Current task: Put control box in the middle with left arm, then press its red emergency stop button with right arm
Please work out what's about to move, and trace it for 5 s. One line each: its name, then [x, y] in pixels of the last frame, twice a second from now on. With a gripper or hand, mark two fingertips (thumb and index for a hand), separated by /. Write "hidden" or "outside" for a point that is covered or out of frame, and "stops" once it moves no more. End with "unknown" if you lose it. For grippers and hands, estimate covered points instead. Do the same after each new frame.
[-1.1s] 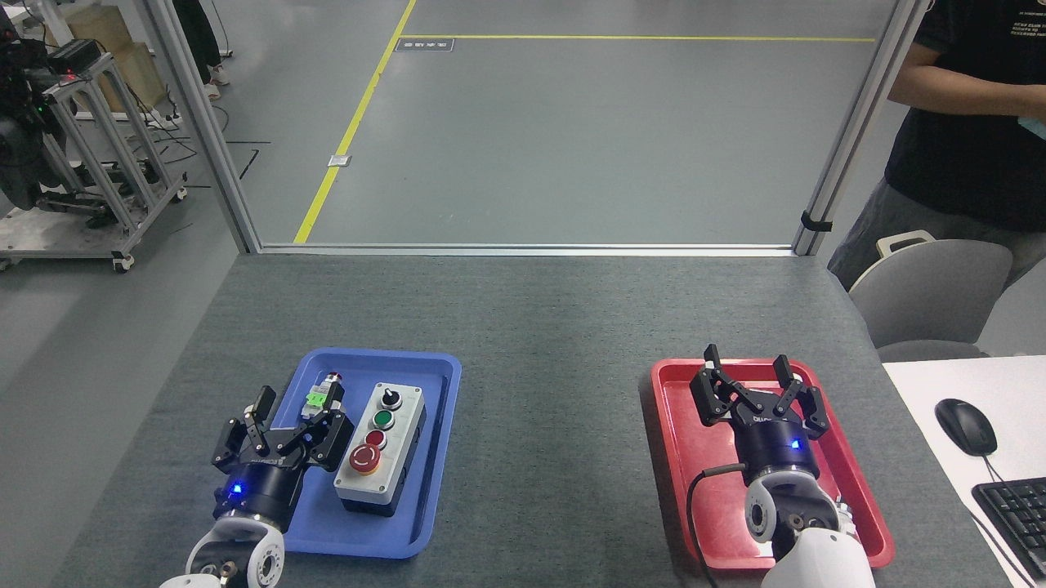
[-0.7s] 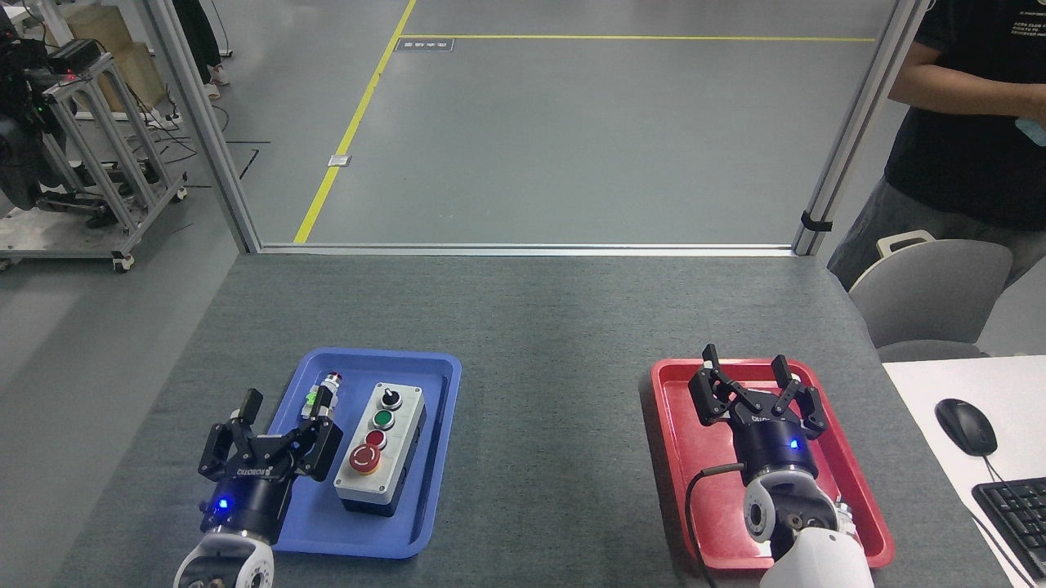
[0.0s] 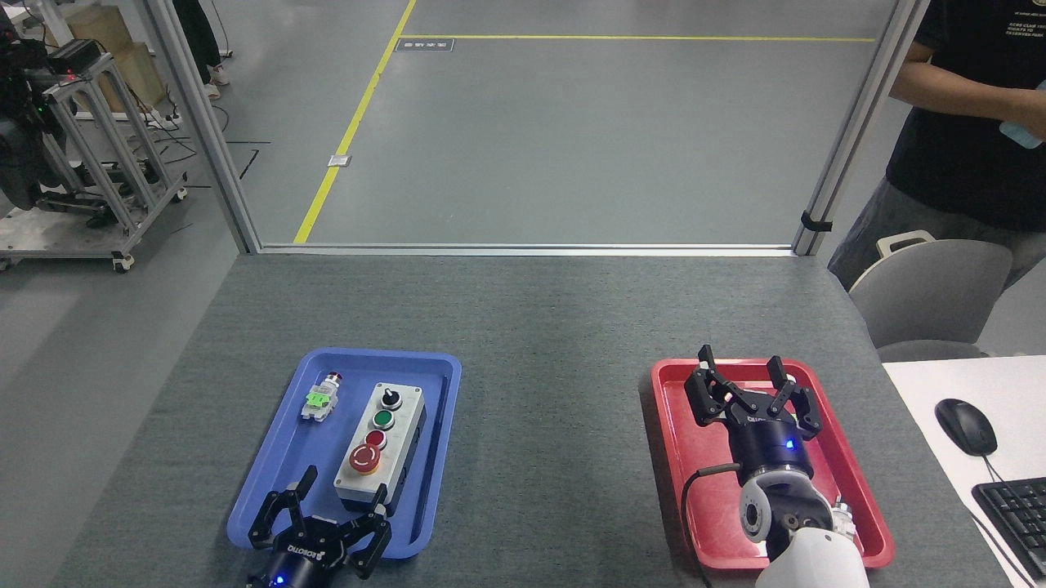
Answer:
grey control box with buttons: [381, 448] [381, 448] [381, 448] [383, 442] [393, 419] [452, 411] [531, 439] [559, 451] stops
human hand on the left: outside outside [1043, 162]/[1042, 203] [1044, 158]/[1043, 189] outside outside [782, 75]/[787, 104] [600, 75]/[598, 98] outside [219, 96]/[221, 109] [59, 64]/[46, 72]
human hand on the right: outside outside outside outside outside [961, 178]/[966, 189] [781, 147]/[790, 161] [593, 118]/[604, 133] [418, 116]/[427, 126] [246, 107]/[258, 119] [114, 127]/[126, 140]
robot's left gripper: [315, 467]/[378, 482] [327, 464]/[389, 478] [339, 453]/[398, 464] [347, 445]/[402, 455] [382, 435]/[382, 435] [439, 412]/[439, 412] [550, 459]/[550, 459] [503, 456]/[560, 485] [339, 468]/[399, 497] [252, 387]/[316, 393] [242, 382]/[306, 379]
robot's right gripper: [769, 359]/[706, 350] [769, 359]/[706, 350] [768, 357]/[705, 349] [769, 359]/[705, 352] [770, 361]/[707, 353] [771, 360]/[708, 352] [775, 360]/[711, 352] [793, 359]/[730, 348] [742, 318]/[742, 318] [553, 386]/[553, 386] [526, 418]/[526, 418]

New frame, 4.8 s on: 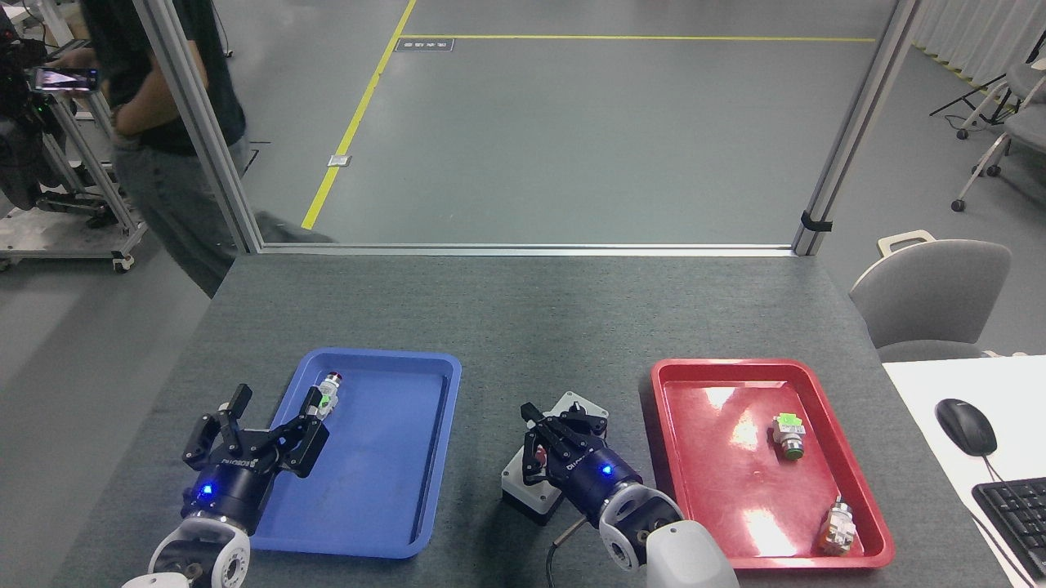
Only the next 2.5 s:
robot's left gripper: [246, 386]/[310, 387] [242, 379]/[306, 376] [245, 383]/[308, 380] [249, 389]/[312, 386] [266, 425]/[327, 420] [265, 425]/[326, 420]
robot's right gripper: [525, 411]/[525, 411] [525, 431]/[525, 431] [519, 445]/[519, 445] [660, 335]/[606, 334] [754, 370]/[694, 363] [765, 392]/[703, 385]

